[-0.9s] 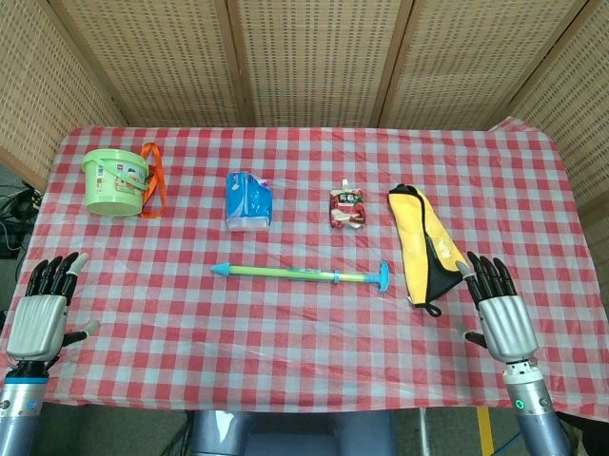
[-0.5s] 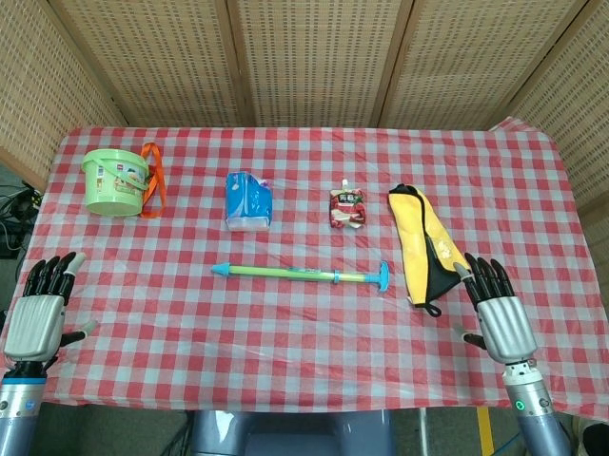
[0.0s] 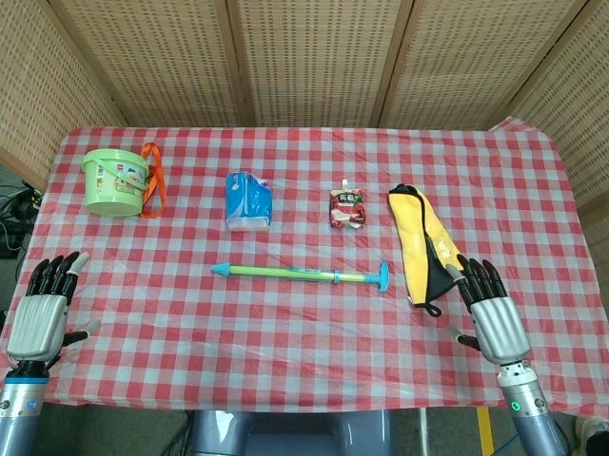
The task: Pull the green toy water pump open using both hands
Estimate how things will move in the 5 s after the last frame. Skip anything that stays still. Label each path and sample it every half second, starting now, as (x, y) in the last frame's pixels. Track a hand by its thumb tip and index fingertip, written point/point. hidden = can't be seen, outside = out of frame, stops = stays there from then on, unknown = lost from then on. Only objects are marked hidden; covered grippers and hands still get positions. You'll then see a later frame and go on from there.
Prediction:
green toy water pump: (300, 274) (300, 274) (300, 274) (300, 274) (300, 274) (299, 277) (294, 279) (285, 265) (283, 260) (283, 259) (287, 261)
left robot hand: (98, 323)/(88, 255) (94, 318)/(79, 250) (92, 315)/(77, 248) (92, 314)/(79, 248) (93, 314)/(80, 247) (96, 315)/(84, 247) (107, 314)/(96, 247) (136, 300)/(134, 240) (177, 283)/(179, 241) (201, 273)/(204, 244) (207, 270)/(211, 242)
right robot hand: (450, 329)/(448, 266) (400, 301)/(391, 257) (365, 297)/(356, 265) (358, 292)/(350, 267) (360, 289)/(355, 269) (362, 287)/(358, 269) (359, 283)/(356, 265) (352, 274)/(350, 256) (350, 270)/(348, 253) (351, 271)/(349, 253) (357, 273)/(355, 256)

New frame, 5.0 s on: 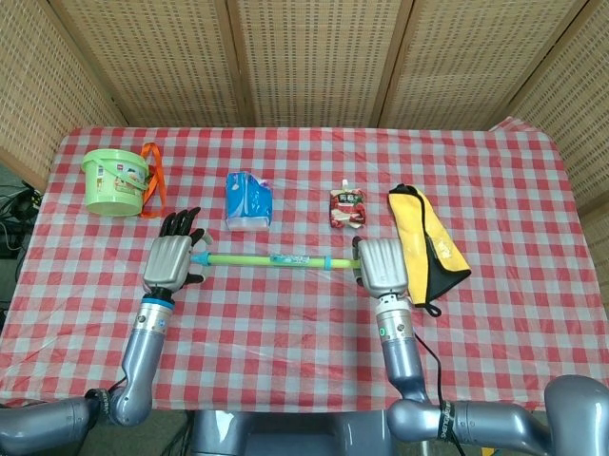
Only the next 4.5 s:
green toy water pump: (287, 261) (288, 259) (291, 259) (286, 259) (284, 259) (288, 260) (304, 260) stops
left robot hand: (207, 270)/(211, 242) (213, 266)/(216, 244) (206, 271)/(208, 248) (174, 277)/(175, 255) (153, 280)/(153, 260) (152, 282)/(153, 262) (162, 284)/(161, 237) (159, 288)/(156, 230) (136, 301)/(130, 238) (108, 316)/(99, 250)
right robot hand: (357, 273)/(355, 256) (358, 274)/(357, 256) (365, 270)/(364, 252) (385, 263)/(385, 245) (401, 260)/(402, 242) (410, 261)/(411, 243) (424, 265)/(425, 245) (427, 271)/(428, 226) (433, 291)/(434, 228) (442, 315)/(442, 253)

